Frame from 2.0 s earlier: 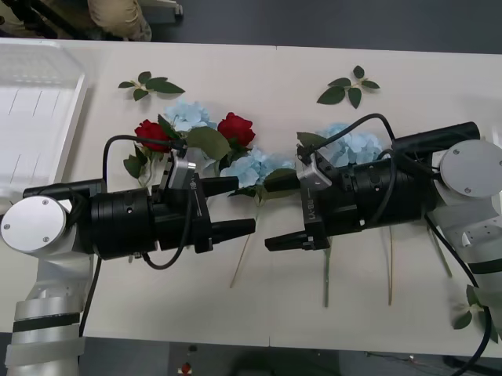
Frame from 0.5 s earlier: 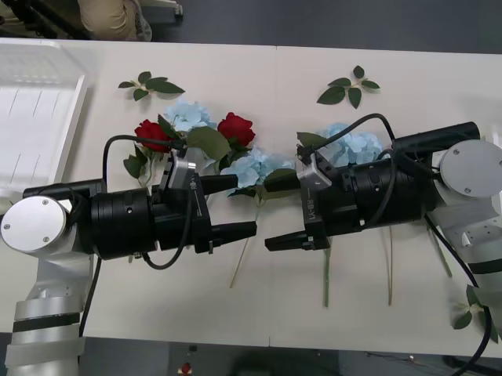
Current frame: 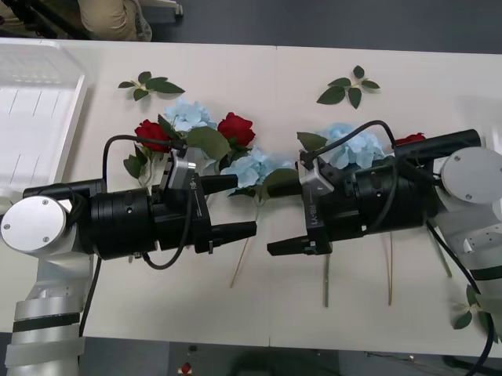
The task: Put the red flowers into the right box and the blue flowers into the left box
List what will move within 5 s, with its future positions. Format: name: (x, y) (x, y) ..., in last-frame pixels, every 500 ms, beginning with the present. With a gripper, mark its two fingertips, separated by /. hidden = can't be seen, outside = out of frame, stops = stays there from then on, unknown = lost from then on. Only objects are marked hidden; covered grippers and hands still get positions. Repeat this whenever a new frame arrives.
red rose: (148, 174) (148, 174) (148, 174) (148, 174) (148, 174) (148, 174) (150, 174) (150, 175) (165, 159) (215, 120) (265, 82)
red rose: (420, 192) (420, 192) (420, 192) (420, 192) (419, 192) (418, 192) (414, 193) (412, 191) (428, 180) hidden hidden
robot's left gripper: (254, 225)/(238, 183) (178, 205)/(165, 164) (104, 175)/(79, 153) (128, 162)/(93, 155) (133, 158)/(96, 151) (154, 173)/(119, 161) (164, 178)/(131, 163) (152, 167)/(148, 165) (135, 158)/(135, 158) (124, 94)/(124, 94) (254, 82)/(253, 82)
robot's right gripper: (267, 244)/(267, 193) (312, 219)/(316, 174) (392, 191)/(420, 182) (422, 173)/(462, 172) (418, 177)/(457, 176) (401, 181)/(438, 178) (394, 183)/(417, 181) (408, 181)/(408, 181) (462, 148)/(462, 148) outside outside

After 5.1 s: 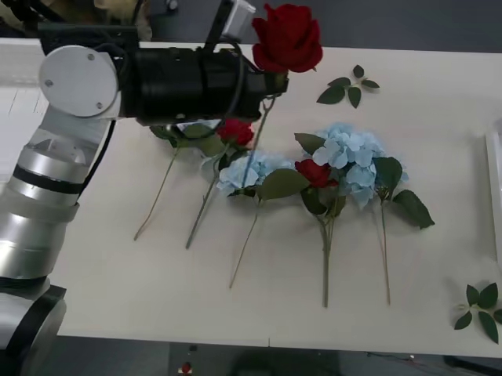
red rose: (275, 74) (303, 73) (332, 72) (361, 70) (361, 70) (361, 70) (361, 70) (361, 70) (365, 72) (364, 68) (441, 85)
robot's left gripper: (285, 81)/(285, 80) (361, 80)/(360, 80) (371, 79)/(370, 79) (370, 80)/(370, 79) (370, 80)/(370, 79) (370, 80)/(370, 79) (370, 80)/(370, 79) (370, 80)/(370, 79) (376, 84)/(365, 75) (391, 98)/(352, 63) (390, 99)/(351, 64)
robot's right gripper: outside outside outside (495, 152)/outside (417, 169)/(444, 140) (348, 166)/(366, 138) (303, 172)/(319, 145) (307, 163)/(308, 161) (309, 154)/(310, 153) (312, 150)/(312, 150) (420, 172)/(420, 172)

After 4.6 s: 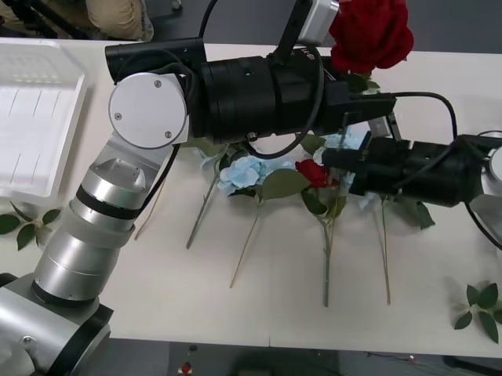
red rose: (364, 67) (461, 89) hidden hidden hidden hidden hidden hidden hidden hidden hidden
blue hydrangea: (183, 149) (183, 149) (183, 149) (183, 149) (183, 149) (184, 150) hidden hidden hidden (4, 160) (6, 158)
robot's left gripper: (391, 98)/(352, 63) (383, 99)/(344, 68) (222, 106)/(200, 80) (154, 174)/(130, 159) (176, 187)/(151, 169) (183, 185)/(171, 175) (167, 160)/(167, 160) (1, 110)/(1, 110) outside outside outside
robot's right gripper: (321, 154)/(321, 154) (449, 182)/(449, 182) outside outside outside outside outside (477, 213)/outside (403, 219)/(431, 219) (379, 228)/(407, 229) (373, 219)/(390, 220)

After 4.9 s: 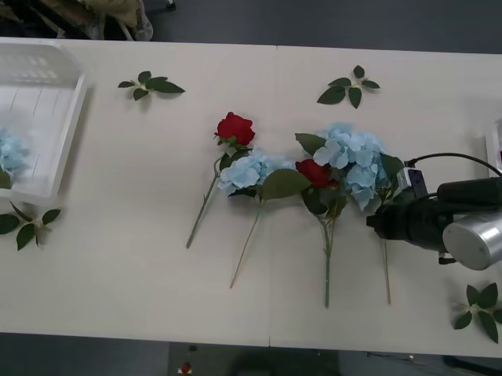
red rose: (224, 163) (224, 163) (224, 163) (224, 163) (224, 165) (231, 167) (221, 123) (210, 78) (251, 71) (291, 63) (329, 63)
blue hydrangea: (384, 204) (390, 200) (398, 189) (406, 165) (403, 127) (350, 108) (342, 116) (333, 124) (348, 122) (363, 120) (390, 133)
robot's left gripper: outside (92, 131)/(72, 105) (178, 171)/(162, 140) (226, 190)/(205, 163) (231, 198)/(216, 173) (219, 184)/(219, 184) (207, 151)/(207, 151) (202, 107)/(202, 107) (235, 90)/(234, 90) (296, 97)/(296, 97) (311, 89)/(311, 88)
robot's right gripper: (370, 221)/(394, 222) (387, 222)/(390, 222) (392, 214)/(392, 214) (412, 187)/(412, 187) (395, 158)/(395, 158) (345, 142)/(345, 142) (332, 150)/(332, 150) (326, 153)/(327, 153) (326, 152)/(326, 152) (329, 153)/(329, 153) (380, 153)/(380, 153)

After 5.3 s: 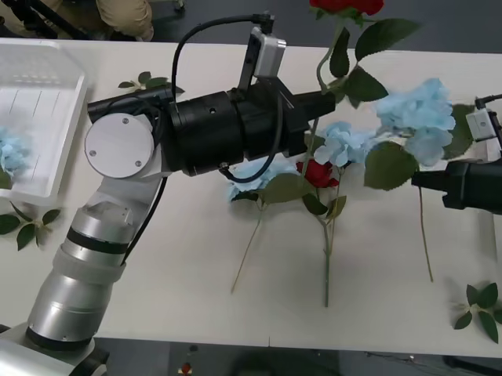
red rose: (349, 69) (375, 77) (379, 81) (379, 81) (379, 81) (379, 81) (379, 81) (375, 80) (399, 93) (430, 111) (461, 129)
blue hydrangea: (417, 153) (435, 176) (409, 218) stops
robot's left gripper: (333, 98)/(333, 98) (358, 108)/(358, 108) (361, 113)/(361, 113) (361, 113)/(361, 113) (361, 113)/(361, 113) (361, 114)/(361, 113) (361, 114)/(361, 113) (356, 109)/(355, 109) (364, 118)/(346, 100) (375, 128)/(337, 91) (373, 128)/(336, 91)
robot's right gripper: (414, 177)/(414, 177) (431, 195)/(435, 196) (424, 192)/(439, 189) (410, 189)/(418, 173) (372, 187)/(378, 163) (339, 196)/(345, 174) (301, 191)/(309, 172) (281, 167)/(283, 165) (285, 168)/(285, 167) (319, 190)/(319, 190) (418, 213)/(419, 212)

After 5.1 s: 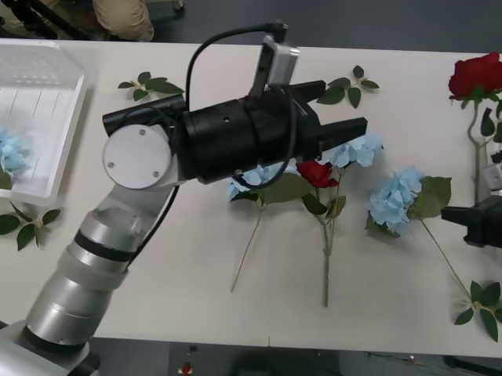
blue hydrangea: (264, 200) (264, 200) (264, 200) (264, 200) (264, 200) (258, 193) (243, 175) (148, 115) (12, 73) (8, 83) (22, 108)
robot's left gripper: (364, 121)/(328, 87) (256, 163)/(236, 148) (251, 214)/(222, 199) (260, 232)/(224, 214) (271, 241)/(237, 222) (262, 241)/(245, 226) (243, 218)/(242, 217) (119, 126)/(119, 126) outside outside outside
robot's right gripper: (442, 213)/(443, 212) outside outside outside outside outside (460, 237)/(482, 224) (405, 237)/(422, 221) (411, 237)/(429, 222) (429, 234)/(442, 224) (422, 237)/(429, 231)

